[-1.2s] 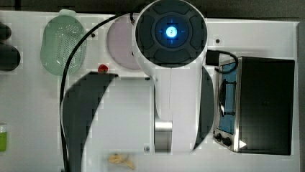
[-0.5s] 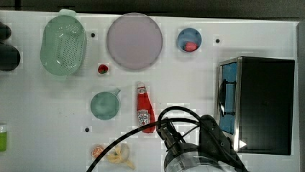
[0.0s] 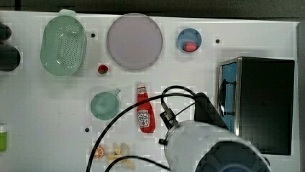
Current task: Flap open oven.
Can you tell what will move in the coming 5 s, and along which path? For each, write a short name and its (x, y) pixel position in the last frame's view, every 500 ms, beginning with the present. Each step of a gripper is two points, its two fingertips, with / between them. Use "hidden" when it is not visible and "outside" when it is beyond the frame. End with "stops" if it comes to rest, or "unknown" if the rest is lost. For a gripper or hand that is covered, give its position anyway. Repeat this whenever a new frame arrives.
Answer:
blue oven door with black handle: (227, 98) (227, 98) (227, 98) (227, 98) (227, 98) (227, 98) (222, 97) (209, 96) (202, 96) stops
gripper: (179, 138)/(173, 127) (204, 117)/(196, 110) (238, 104)/(229, 102) (246, 108)/(237, 107) (236, 104)/(228, 103) (237, 104)/(229, 104) (226, 100)/(218, 101) (199, 96)/(192, 97) (184, 101)/(178, 102) (183, 96)/(177, 96) (171, 86)/(164, 83)

